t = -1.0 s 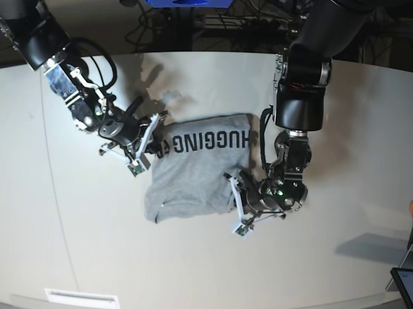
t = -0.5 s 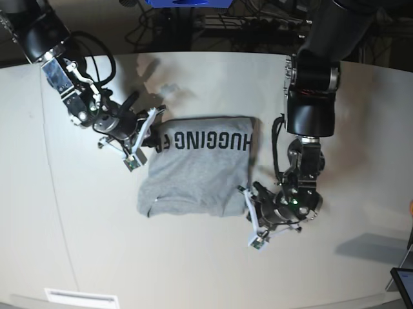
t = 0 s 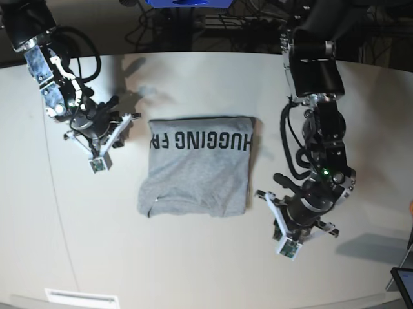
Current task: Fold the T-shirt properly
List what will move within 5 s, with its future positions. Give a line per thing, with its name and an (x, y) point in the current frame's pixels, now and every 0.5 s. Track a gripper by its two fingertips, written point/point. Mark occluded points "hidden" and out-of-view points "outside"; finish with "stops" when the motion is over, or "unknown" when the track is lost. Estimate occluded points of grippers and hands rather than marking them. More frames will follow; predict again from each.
robot's left gripper: (278, 228)/(278, 228) (235, 181)/(234, 181) (232, 151)/(231, 151) (247, 145)/(247, 144) (284, 178)/(283, 178) (292, 145)/(292, 145) (272, 113)/(272, 113) (275, 67)/(274, 67) (261, 24)/(261, 24) (254, 3)/(253, 3) (246, 4)/(246, 4)
robot's right gripper: (120, 145)/(119, 145) (162, 145)/(162, 145) (170, 134)/(169, 134) (163, 122)/(163, 122) (182, 151)/(182, 151) (172, 149)/(171, 150) (150, 132)/(149, 133) (112, 84)/(111, 84) (83, 42)/(82, 42) outside outside

